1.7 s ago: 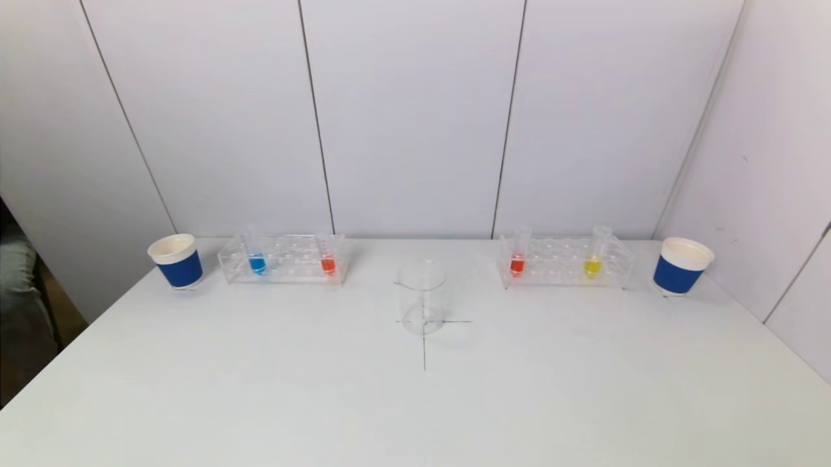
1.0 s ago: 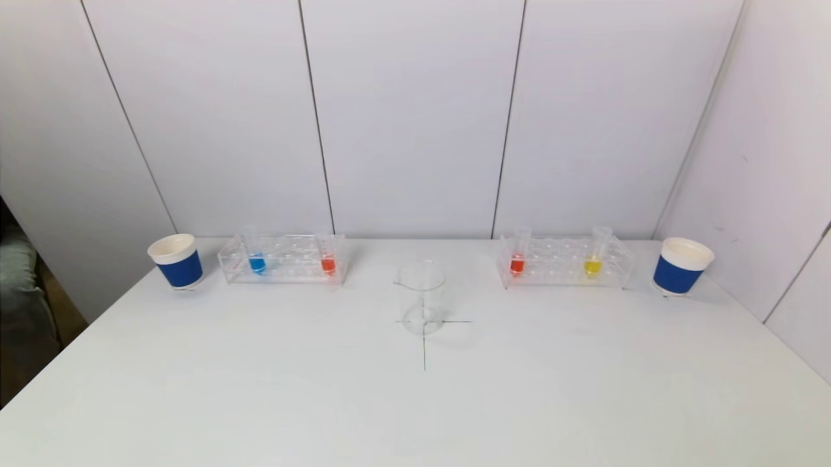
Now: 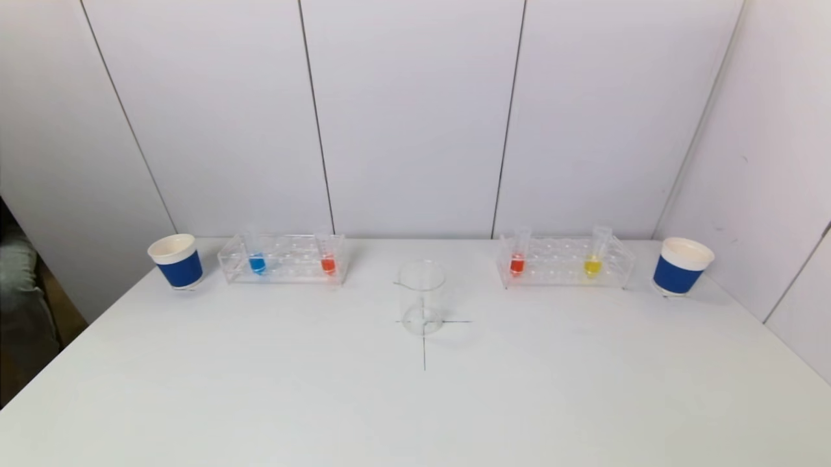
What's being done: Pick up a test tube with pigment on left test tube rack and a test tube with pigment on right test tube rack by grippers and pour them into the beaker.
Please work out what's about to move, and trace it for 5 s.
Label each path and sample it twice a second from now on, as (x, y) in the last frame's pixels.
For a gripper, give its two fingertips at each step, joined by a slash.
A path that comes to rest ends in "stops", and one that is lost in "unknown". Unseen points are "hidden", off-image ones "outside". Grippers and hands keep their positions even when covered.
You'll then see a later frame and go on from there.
robot's right gripper: outside outside outside outside (688, 202)/(751, 185) (595, 232)/(650, 215) (540, 245)/(593, 232) (521, 250)/(571, 239) (516, 243)/(564, 234) (512, 237)/(559, 230) (512, 239)/(557, 233)

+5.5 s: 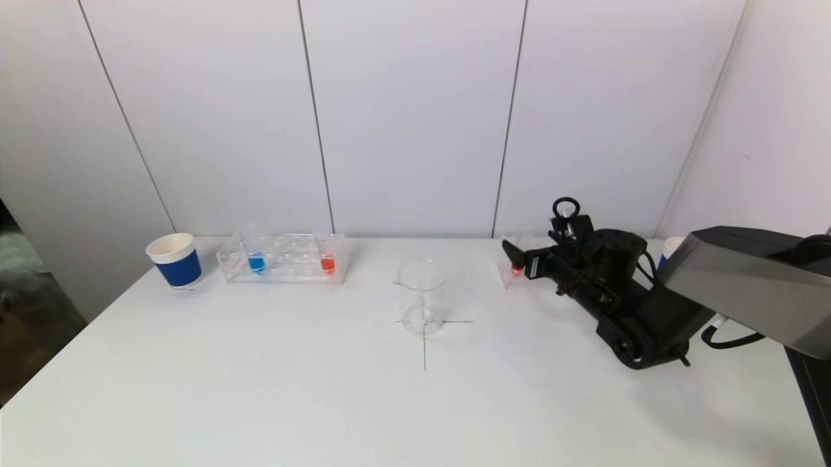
test tube with red pigment: (519, 253) (519, 253) (519, 253) (519, 253) (519, 253) (519, 253) (520, 252) (521, 252) (524, 242) (530, 224) (542, 191)
robot's right gripper: (510, 237)/(555, 231) (506, 234)/(551, 228) (504, 234)/(549, 228) (504, 234)/(548, 228) (502, 234)/(546, 228) (500, 234)/(545, 228) (508, 232)/(537, 228) (517, 231)/(528, 229) (517, 229)/(528, 228) (526, 207)/(538, 206) (538, 171)/(551, 169)

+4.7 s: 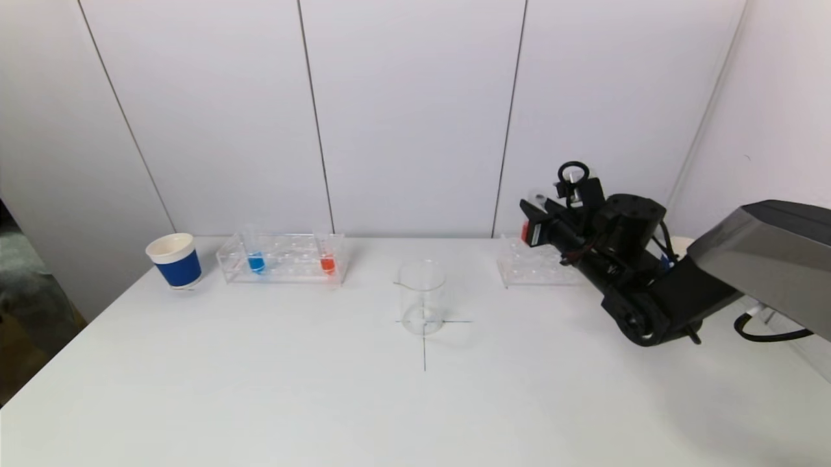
test tube with red pigment: (532, 218) (548, 178) (558, 144) (504, 159) (479, 188) (471, 196) (470, 200) (465, 206) (462, 215) (459, 225) (454, 232)
robot's right gripper: (530, 196)/(542, 194) (543, 154)/(557, 151) (548, 124)/(563, 116) (490, 139)/(505, 127) (465, 178)/(477, 165) (458, 188)/(468, 174) (456, 191)/(465, 177) (449, 197)/(457, 183) (450, 211)/(456, 196) (446, 223)/(452, 209) (440, 230)/(444, 217)

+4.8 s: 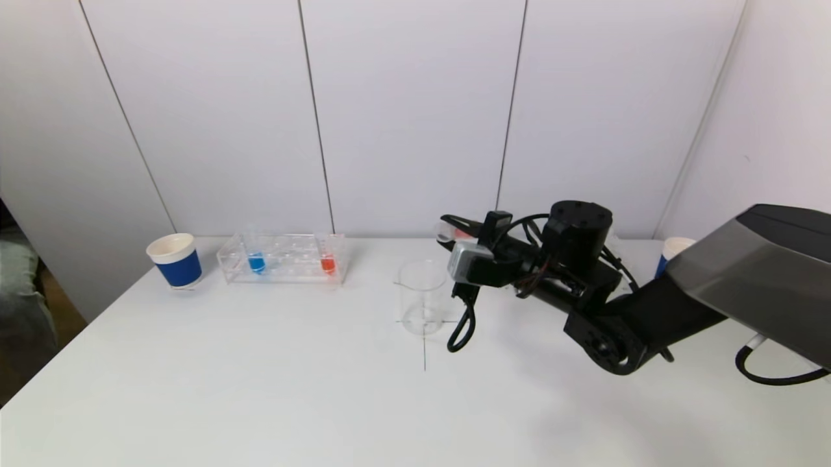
robot's right gripper: (442, 229)/(447, 215) (436, 234)/(440, 220) (431, 236)/(434, 223) (431, 235)/(434, 221) (433, 231)/(436, 219) (433, 231)/(434, 219) (434, 232)/(435, 220) (434, 232)/(434, 221) stops

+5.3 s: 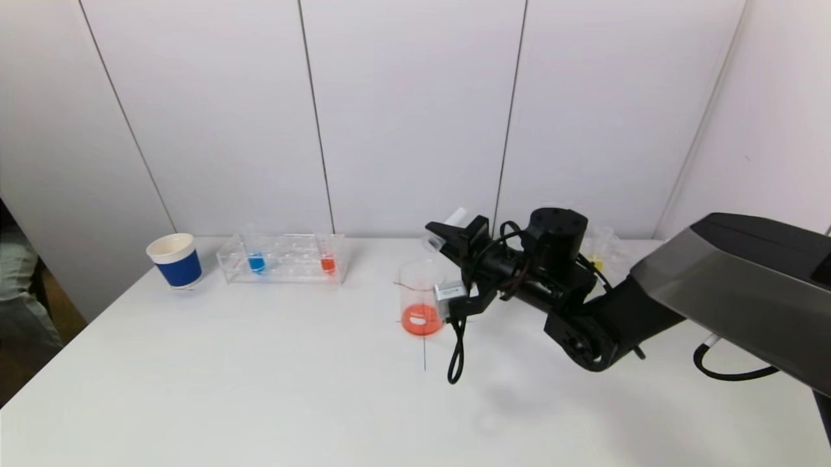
test tube with red pigment: (445, 230) (447, 217) (458, 195) (489, 158) (539, 126) (605, 114) (673, 120) (723, 137) (718, 172) (706, 205) (697, 228)
robot's right gripper: (433, 233)/(432, 222) (434, 217)/(437, 204) (441, 186)/(449, 172) (467, 150)/(480, 139) (526, 110)/(542, 103) (606, 88)/(624, 84) (683, 85)/(702, 84) (724, 106)/(742, 107) (719, 150)/(736, 151) (706, 179)/(722, 180) (703, 205)/(718, 207)

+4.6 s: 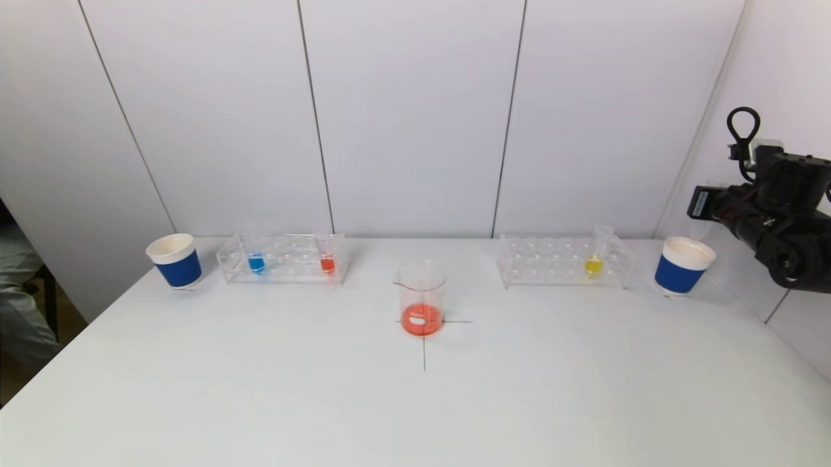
test tube with red pigment: (704, 211) (695, 232) (687, 252) (685, 254) (682, 257) stops
robot's right gripper: (705, 185)/(720, 187) (701, 208)/(716, 210) (696, 223)/(711, 225) (692, 225)/(707, 228) (690, 226)/(708, 229) (673, 224)/(726, 232) (671, 221)/(732, 231) (685, 202)/(751, 210) (714, 164)/(789, 173) (731, 136)/(814, 146) (802, 135)/outside

